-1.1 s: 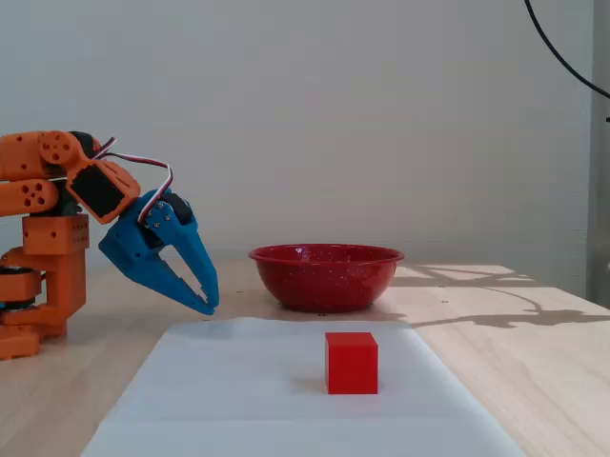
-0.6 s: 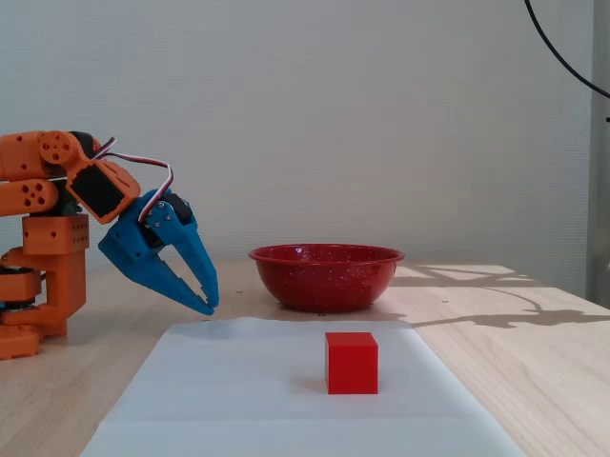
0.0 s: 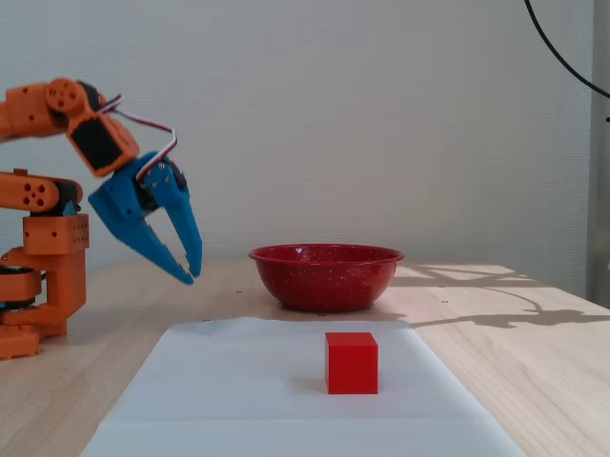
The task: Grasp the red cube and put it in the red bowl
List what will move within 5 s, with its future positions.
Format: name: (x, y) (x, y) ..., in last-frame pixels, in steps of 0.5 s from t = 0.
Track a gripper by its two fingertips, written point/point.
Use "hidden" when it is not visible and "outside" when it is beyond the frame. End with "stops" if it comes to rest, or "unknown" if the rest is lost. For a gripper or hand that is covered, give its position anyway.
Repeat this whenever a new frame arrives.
red cube: (351, 363) (351, 363) (351, 363) (351, 363) (351, 363) (351, 363) (342, 363) (332, 363) (333, 320) (347, 212) (337, 165)
blue gripper: (191, 283)/(196, 275) (198, 221)/(213, 215) (216, 211)/(267, 206) (227, 262)/(339, 252) (253, 327)/(387, 309) (282, 358)/(416, 334) (288, 367)/(392, 353) (294, 376)/(368, 372) (305, 339)/(360, 338) (324, 234)/(375, 225) (320, 188)/(362, 174)

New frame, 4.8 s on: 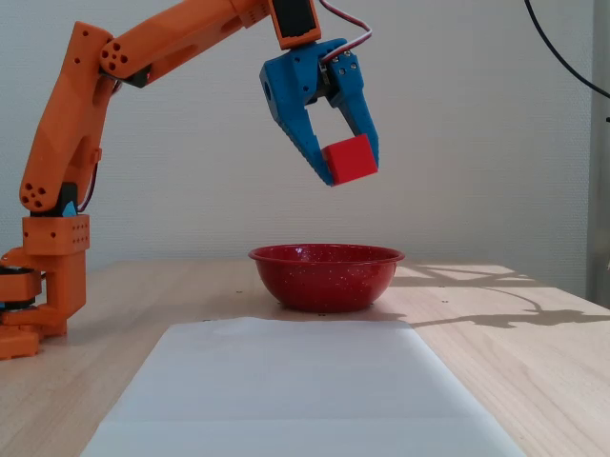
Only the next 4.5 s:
red cube: (349, 159) (320, 173) (302, 182) hidden hidden hidden hidden hidden hidden hidden
blue gripper: (331, 185)/(376, 169) (304, 194)/(342, 182) (287, 204)/(329, 191) (284, 200)/(322, 189) (269, 148)/(275, 141) (229, 156)/(233, 148) (234, 213)/(238, 205) (240, 270)/(243, 262) (231, 292)/(234, 284) (219, 305)/(222, 297)

